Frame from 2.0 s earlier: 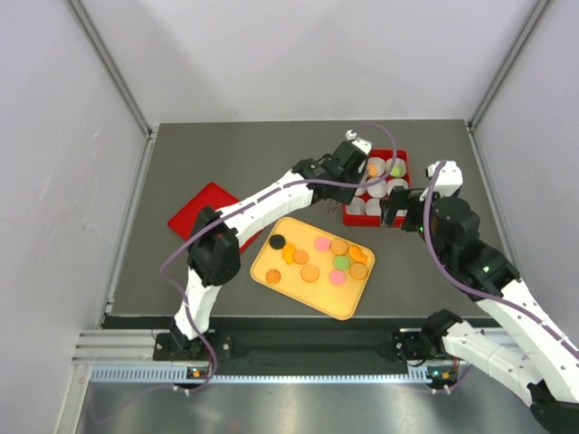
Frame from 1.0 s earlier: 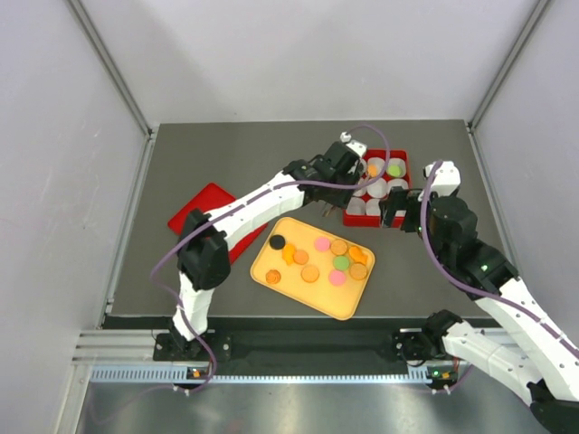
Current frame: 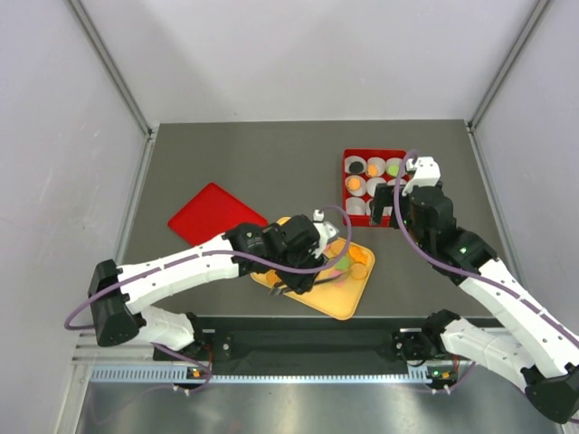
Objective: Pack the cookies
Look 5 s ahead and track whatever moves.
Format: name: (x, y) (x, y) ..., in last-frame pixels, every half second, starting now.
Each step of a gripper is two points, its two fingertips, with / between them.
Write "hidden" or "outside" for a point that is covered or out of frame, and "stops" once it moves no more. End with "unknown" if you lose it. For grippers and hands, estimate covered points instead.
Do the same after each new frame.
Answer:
metal tongs: (307, 283) (310, 284) (312, 286) (312, 287) (312, 283) (321, 242) (354, 200) (358, 197) (358, 197) (334, 198) (294, 246)
pink round cookie: (337, 278) (337, 278) (337, 278) (337, 278) (337, 273) (347, 226) (375, 183) (378, 183) (377, 188) stops
robot's left gripper: (299, 277)/(310, 288) (302, 281)/(313, 293) (304, 282)/(315, 295) (304, 283)/(314, 295) (305, 281)/(313, 290) (311, 245)/(321, 254) (348, 199)/(358, 205) (350, 198)/(360, 203) (351, 195)/(364, 202) (328, 194)/(341, 200) (278, 253)/(292, 260)
robot's right gripper: (372, 202)/(408, 200) (372, 203)/(408, 200) (372, 203)/(408, 201) (372, 203)/(408, 201) (372, 202)/(408, 200) (374, 201)/(411, 199) (385, 194)/(423, 194) (394, 195)/(432, 196) (394, 196)/(433, 197) (389, 195)/(428, 195) (373, 201)/(410, 199)

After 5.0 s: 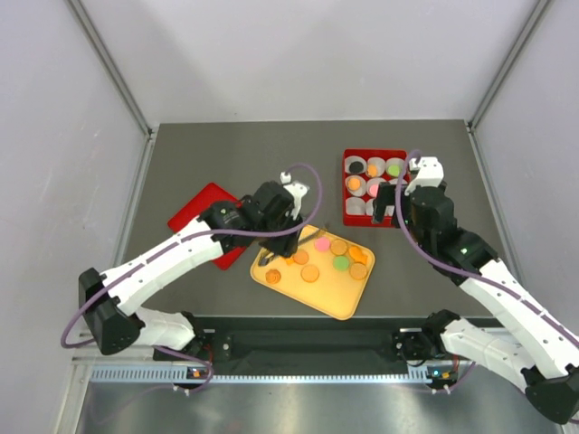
metal tongs: (295, 243) (288, 271) (287, 284) (289, 285) (304, 261) (354, 213) (372, 204) (376, 201) (376, 201) (369, 201) (326, 211)
tan round biscuit: (310, 273) (310, 273) (311, 273) (311, 274) (328, 245) (376, 194) (395, 188) (399, 183) (397, 185) (395, 192) (395, 192)
robot's left gripper: (282, 242)/(296, 250) (271, 278)/(285, 287) (275, 283)/(288, 292) (278, 285)/(289, 293) (291, 265)/(301, 272) (343, 212)/(354, 217) (368, 208)/(378, 213) (369, 200)/(380, 206) (369, 200)/(381, 206) (365, 197)/(377, 204) (314, 213)/(327, 220)
robot's right gripper: (375, 200)/(412, 199) (368, 200)/(404, 199) (368, 202)/(404, 200) (369, 202)/(405, 200) (371, 201)/(407, 200) (396, 197)/(435, 200) (411, 199)/(451, 203) (412, 200)/(452, 205) (411, 200)/(451, 204) (410, 200)/(450, 204) (389, 200)/(427, 201)

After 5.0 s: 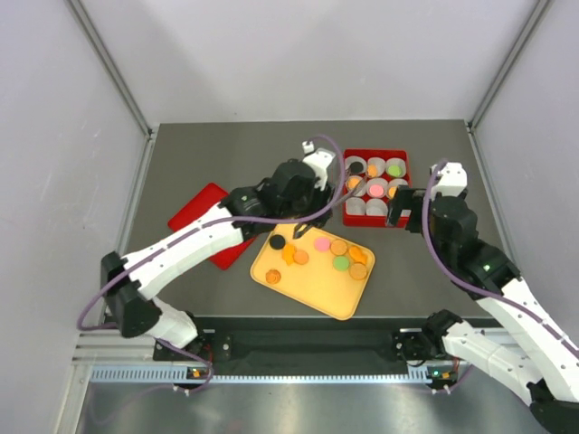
metal tongs: (330, 206) (290, 260) (284, 268) (282, 272) (282, 273) (284, 271) (287, 267) (306, 241) (333, 213) (338, 210) (339, 211)
small orange round cookie: (301, 257) (301, 257) (301, 257) (301, 257) (301, 257) (304, 255) (308, 251) (331, 223) (354, 195) stops
robot's left gripper: (318, 208)/(331, 215) (278, 261)/(290, 269) (271, 268)/(285, 277) (271, 269)/(285, 279) (272, 271)/(284, 279) (274, 273)/(285, 282) (280, 266)/(290, 273) (300, 239)/(310, 247) (328, 211)/(338, 217) (333, 214)/(343, 219) (333, 214)/(343, 220)
robot's right gripper: (391, 200)/(429, 201) (377, 199)/(414, 199) (375, 199)/(411, 199) (374, 202)/(410, 201) (375, 201)/(411, 201) (375, 201)/(412, 201) (376, 201)/(412, 201) (378, 200)/(415, 200) stops

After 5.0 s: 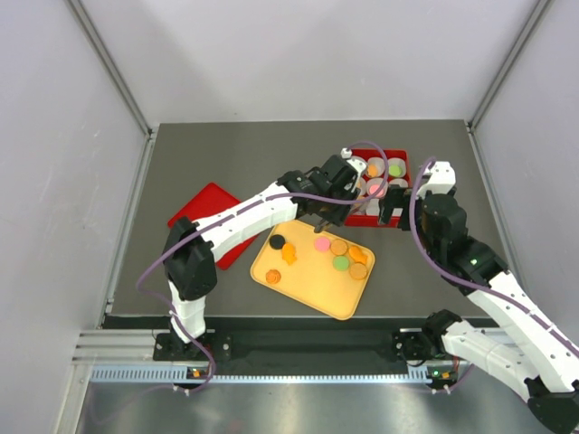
metal tongs: (339, 211) (338, 213) (337, 215) (328, 209) (307, 229) (297, 251) (300, 256) (301, 258) (301, 256) (299, 251) (317, 229)
small orange round cookie: (358, 196) (357, 203) (356, 208) stops
pink round cookie: (322, 244) (322, 244) (322, 244) (322, 244) (322, 244) (322, 244) (322, 244) (324, 243) (324, 241) (323, 238) (342, 215)
robot's left gripper: (333, 214)/(343, 220) (331, 216)/(342, 223) (329, 216)/(342, 224) (326, 205)/(338, 211) (288, 235)/(300, 242) (286, 253)/(298, 261) (288, 257)/(301, 266) (289, 259)/(302, 268) (292, 256)/(303, 263) (291, 251)/(300, 258) (303, 230)/(313, 237)

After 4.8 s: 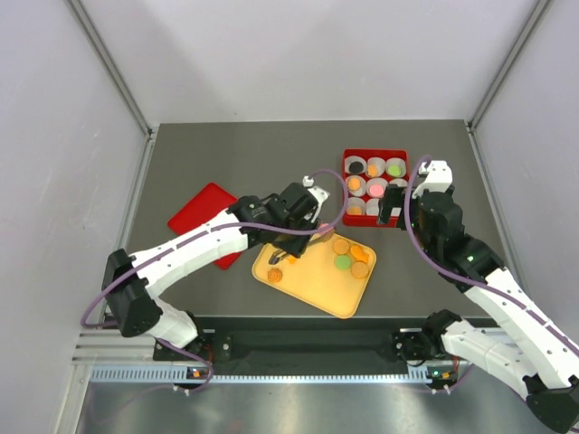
metal tongs: (301, 244) (337, 209) (352, 215) (353, 215) (353, 215) (353, 216) (353, 216) (350, 212) (327, 226) (302, 254) (312, 267)
pink round cookie: (326, 231) (364, 194) (373, 204) (374, 205) (374, 205) (374, 206) (374, 206) stops
robot's left gripper: (293, 244)/(303, 251) (330, 212)/(340, 218) (346, 217)/(355, 222) (347, 217)/(357, 223) (347, 217)/(357, 223) (346, 217)/(357, 224) (346, 217)/(357, 224) (346, 216)/(357, 223) (319, 220)/(331, 227) (286, 255)/(298, 263) (300, 269)/(312, 278)

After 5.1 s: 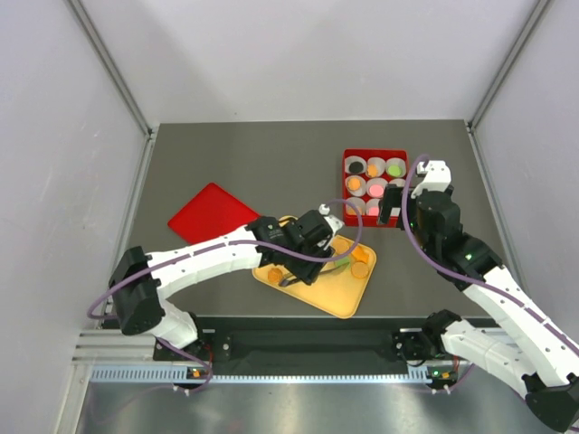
metal tongs: (314, 270) (319, 273) (319, 265) (321, 252) (354, 218) (370, 212) stops
green round cookie: (343, 262) (343, 262) (344, 253) (348, 238) (381, 203) (395, 202) (397, 205) stops
robot's left gripper: (302, 270)/(314, 280) (308, 272)/(320, 282) (311, 271)/(320, 279) (312, 254)/(321, 262) (347, 212)/(356, 218) (363, 214)/(372, 220) stops
robot's right gripper: (382, 201)/(419, 201) (383, 200)/(419, 201) (383, 201)/(420, 201) (383, 201)/(420, 201) (391, 191)/(430, 193) (411, 188)/(451, 194) stops

